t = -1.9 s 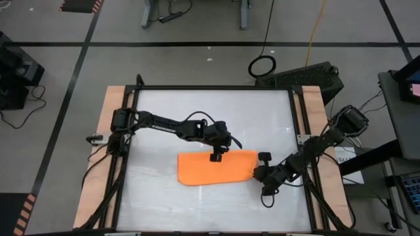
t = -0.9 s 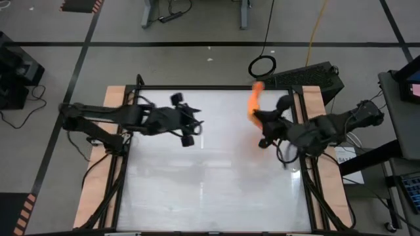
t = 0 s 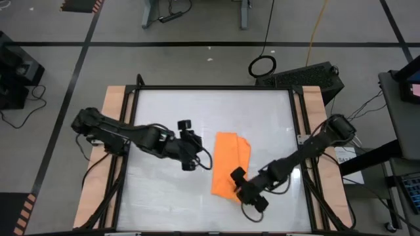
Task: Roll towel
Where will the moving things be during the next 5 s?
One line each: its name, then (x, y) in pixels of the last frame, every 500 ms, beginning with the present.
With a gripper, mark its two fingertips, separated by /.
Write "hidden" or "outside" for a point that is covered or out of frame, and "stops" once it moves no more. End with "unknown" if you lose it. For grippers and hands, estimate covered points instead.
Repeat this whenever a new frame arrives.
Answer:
orange towel: (231, 166) (234, 177) (236, 184) (236, 169) (236, 157) (237, 156) (238, 156) (238, 156) (237, 152) stops
robot's left gripper: (202, 137)/(203, 147) (222, 152)/(221, 160) (230, 157)/(228, 165) (224, 129)/(224, 136) (225, 130)/(226, 138) (230, 140)/(229, 147) (230, 140)/(230, 148) (231, 140)/(230, 148) (230, 134)/(230, 142) (228, 128)/(228, 135) (227, 129)/(226, 136)
robot's right gripper: (242, 201)/(235, 192) (247, 202)/(241, 194) (245, 181)/(244, 174) (243, 150)/(245, 145) (241, 149)/(243, 144) (238, 176)/(238, 171) (240, 170)/(240, 166) (239, 171)/(239, 168) (236, 176)/(236, 176) (241, 200)/(240, 198) (247, 184)/(246, 178)

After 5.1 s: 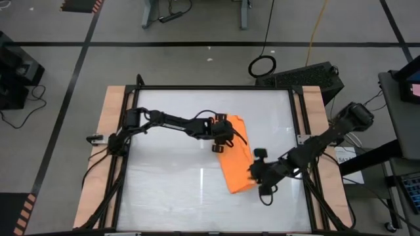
orange towel: (236, 153) (234, 153) (235, 155) (224, 145) (224, 145) (224, 144) (220, 142) (219, 147) stops
robot's left gripper: (229, 129)/(228, 137) (225, 141)/(224, 148) (222, 138)/(221, 146) (217, 127)/(215, 134) (217, 151)/(215, 159) (208, 161)/(205, 168) (196, 157)/(192, 164) (193, 153)/(189, 159) (193, 150)/(189, 156) (195, 155)/(191, 163) (194, 156)/(191, 163)
robot's right gripper: (248, 177)/(247, 171) (250, 172)/(249, 167) (238, 185)/(237, 180) (233, 182)/(232, 177) (246, 149)/(247, 144) (249, 140)/(250, 135) (250, 149)/(251, 145) (252, 167)/(252, 162) (258, 151)/(259, 146) (259, 148)/(259, 144) (258, 147)/(258, 146)

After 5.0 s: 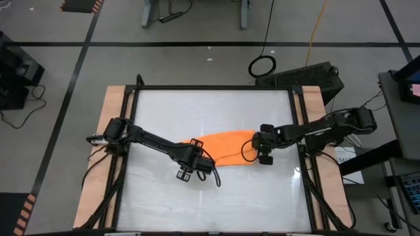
robot's left gripper: (194, 156)/(191, 163) (190, 155)/(187, 163) (192, 161)/(188, 169) (193, 161)/(191, 168) (193, 165)/(193, 165) (199, 162)/(198, 168) (199, 163)/(199, 165) (195, 162)/(195, 165) stops

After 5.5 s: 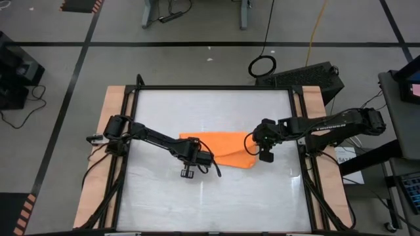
robot's left gripper: (193, 158)/(193, 159) (189, 153)/(189, 153) (187, 154)/(187, 154) (186, 157)/(186, 157) (181, 153)/(181, 153) (183, 156)/(183, 156) (181, 157)/(181, 157) (182, 154)/(181, 156) (180, 147)/(178, 153) (203, 145)/(202, 151) (197, 140)/(196, 146)
robot's right gripper: (257, 145)/(257, 145) (256, 149)/(256, 149) (255, 165)/(255, 165) (254, 173)/(254, 173) (252, 173)/(252, 173) (252, 175)/(252, 175) (257, 181)/(255, 176) (247, 172)/(245, 166) (250, 166)/(249, 163) (252, 167)/(252, 163) (254, 167)/(253, 164)

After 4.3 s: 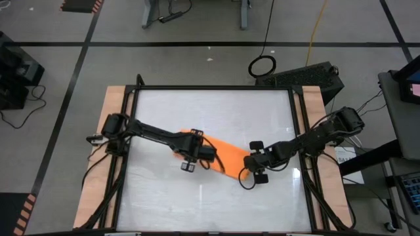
robot's left gripper: (197, 146)/(195, 153) (198, 141)/(197, 147) (203, 139)/(202, 145) (196, 135)/(196, 141) (195, 130)/(195, 136) (208, 113)/(206, 118) (208, 119)/(206, 125) (206, 146)/(205, 153) (211, 136)/(209, 142) (211, 133)/(208, 138) (207, 149)/(204, 155)
robot's right gripper: (251, 166)/(251, 163) (254, 167)/(253, 164) (255, 167)/(255, 163) (251, 159)/(251, 156) (249, 165)/(249, 162) (239, 180)/(239, 177) (244, 181)/(243, 178) (245, 180)/(244, 176) (235, 188)/(234, 184) (226, 188)/(225, 184) (237, 186)/(235, 182)

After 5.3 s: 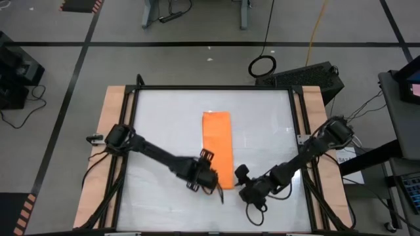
robot's left gripper: (209, 165)/(206, 171) (208, 182)/(206, 189) (207, 189)/(206, 196) (205, 189)/(203, 196) (213, 186)/(212, 193) (228, 189)/(227, 198) (239, 184)/(239, 192) (221, 191)/(221, 199) (212, 188)/(213, 196) (207, 188)/(207, 195) (214, 184)/(215, 190)
robot's right gripper: (239, 192)/(235, 185) (234, 190)/(231, 185) (234, 191)/(231, 186) (234, 190)/(231, 185) (231, 186)/(229, 180) (231, 186)/(229, 181) (231, 186)/(230, 183) (230, 186)/(230, 186) (230, 187)/(230, 187) (229, 183)/(229, 183) (228, 182)/(228, 182)

